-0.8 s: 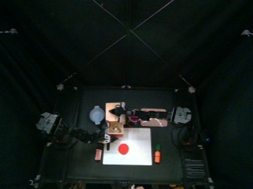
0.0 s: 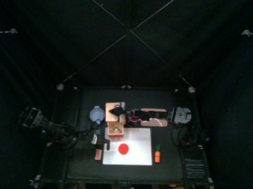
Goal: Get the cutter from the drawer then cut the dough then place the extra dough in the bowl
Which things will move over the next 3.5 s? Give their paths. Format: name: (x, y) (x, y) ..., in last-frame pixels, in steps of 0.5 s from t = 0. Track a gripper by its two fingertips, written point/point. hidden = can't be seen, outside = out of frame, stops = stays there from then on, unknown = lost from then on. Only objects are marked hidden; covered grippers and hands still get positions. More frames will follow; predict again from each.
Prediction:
round metal dough cutter: (116, 129) (116, 129) (116, 129) (116, 129) (117, 129) (118, 129) (132, 132) (143, 135)
left gripper: (108, 143)/(109, 140) (102, 129)/(103, 122) (102, 128)/(102, 122) (101, 128)/(101, 122) (101, 127)/(101, 120) (101, 126)/(100, 119) (101, 123)/(101, 116) (102, 118)/(101, 112)
right gripper: (109, 111)/(109, 112) (109, 113)/(109, 114) (112, 119)/(112, 121) (114, 126)/(114, 128) (116, 127)/(116, 129) (118, 127)/(118, 129) (132, 130)/(132, 131) (142, 133)/(142, 135)

